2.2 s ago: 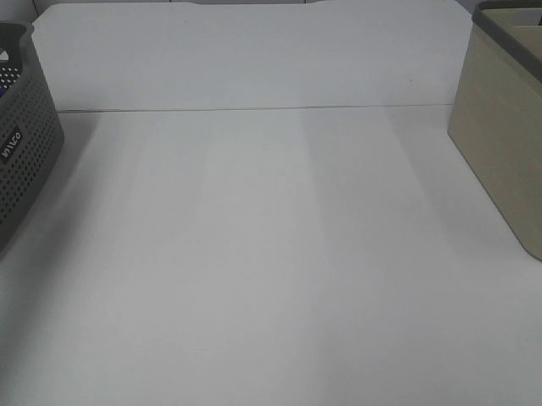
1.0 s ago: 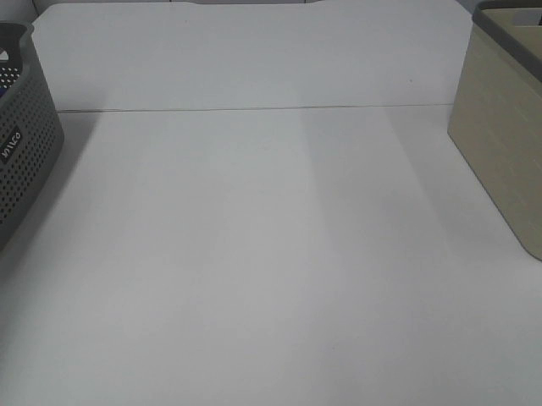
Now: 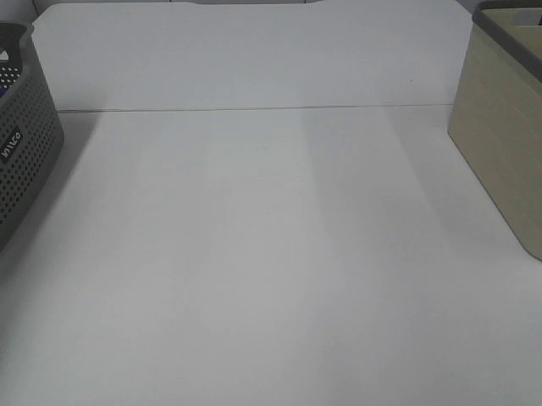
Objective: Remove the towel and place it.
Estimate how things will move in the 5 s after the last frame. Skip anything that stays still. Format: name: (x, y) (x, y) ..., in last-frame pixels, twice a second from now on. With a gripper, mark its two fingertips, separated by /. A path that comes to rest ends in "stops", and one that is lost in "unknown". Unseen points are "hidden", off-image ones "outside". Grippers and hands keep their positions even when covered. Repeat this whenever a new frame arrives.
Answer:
blue towel: (2, 91) (2, 91) (2, 88) (7, 68) (29, 72) (58, 77) (94, 82) (138, 88) (170, 86) (187, 87) (202, 90)
right gripper: outside outside outside outside outside outside (490, 90)/(508, 69) (414, 75)/(435, 49) (338, 75)/(353, 51) (313, 101)/(328, 75) (297, 132)/(317, 99)

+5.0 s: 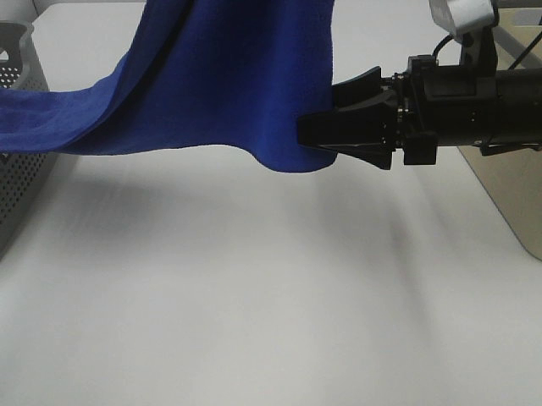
blue towel: (202, 90) (203, 93) (203, 93) (206, 90) (208, 88) (210, 85) (237, 88) (272, 92) (286, 88) (269, 71) (253, 53)
right gripper: (297, 132)/(317, 99) (299, 147)/(315, 114) (299, 140)/(317, 117) (301, 134)/(314, 119) (302, 129)/(312, 121) (310, 124)/(317, 118) outside outside outside outside outside

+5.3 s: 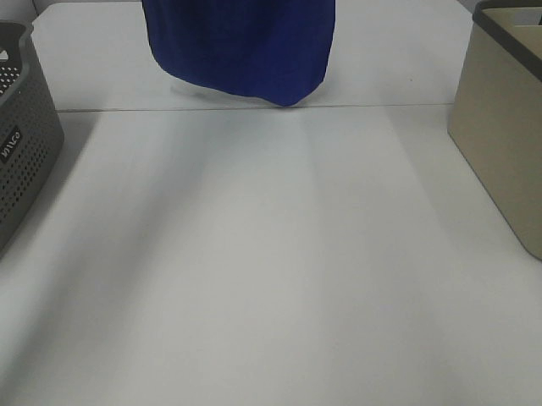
blue towel: (244, 44) (256, 51) (253, 55) (256, 72) (274, 54) (279, 47) (272, 59) (265, 72) (272, 88) (276, 119) (269, 165)
left gripper: outside outside outside outside outside outside outside (147, 14)/(153, 11) (128, 61)/(136, 57) (104, 141)/(113, 136) (84, 222)/(93, 216)
right gripper: outside outside outside outside outside outside outside (371, 13)/(378, 16) (403, 46)/(410, 50) (437, 88)/(446, 93) (452, 168)/(461, 174)

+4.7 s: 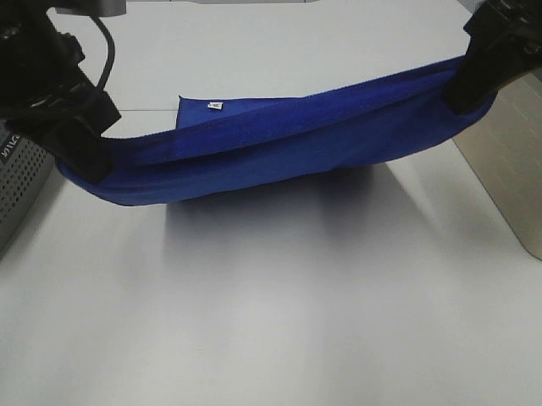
blue towel: (275, 137) (266, 186) (265, 236) (268, 280) (272, 286) (276, 292) (275, 292) stops
left gripper: (94, 181)/(103, 176) (76, 260)/(86, 254) (68, 310)/(79, 303) outside outside outside outside outside outside outside outside
right gripper: (450, 105)/(459, 111) (457, 210)/(466, 217) (479, 304)/(490, 311) (503, 378)/(515, 387) outside outside outside outside outside outside (430, 252)/(487, 262)

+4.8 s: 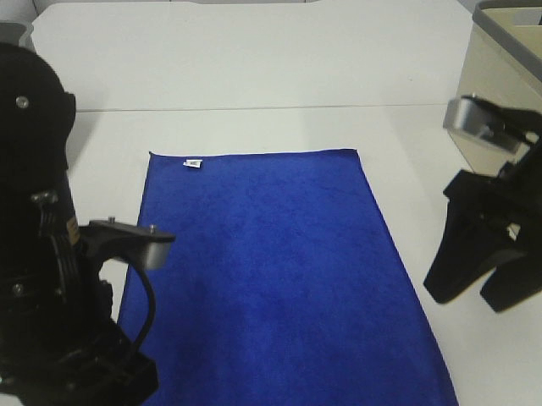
left gripper: outside (47, 199)/(101, 200) (63, 131)/(111, 127) (116, 139)/(155, 135) (133, 154)/(169, 149) (131, 163)/(165, 158) (128, 173)/(161, 167) (130, 173)/(162, 167) (130, 173)/(163, 167) (136, 173)/(168, 166) (151, 171)/(184, 166)
right gripper: (434, 297)/(492, 307) (421, 186)/(478, 196) (379, 92)/(428, 99) (361, 112)/(399, 122) (353, 147)/(387, 156) (350, 149)/(383, 158) (346, 151)/(379, 161) (353, 155)/(386, 160) (352, 156)/(385, 161) (342, 155)/(375, 161) (321, 155)/(354, 159)

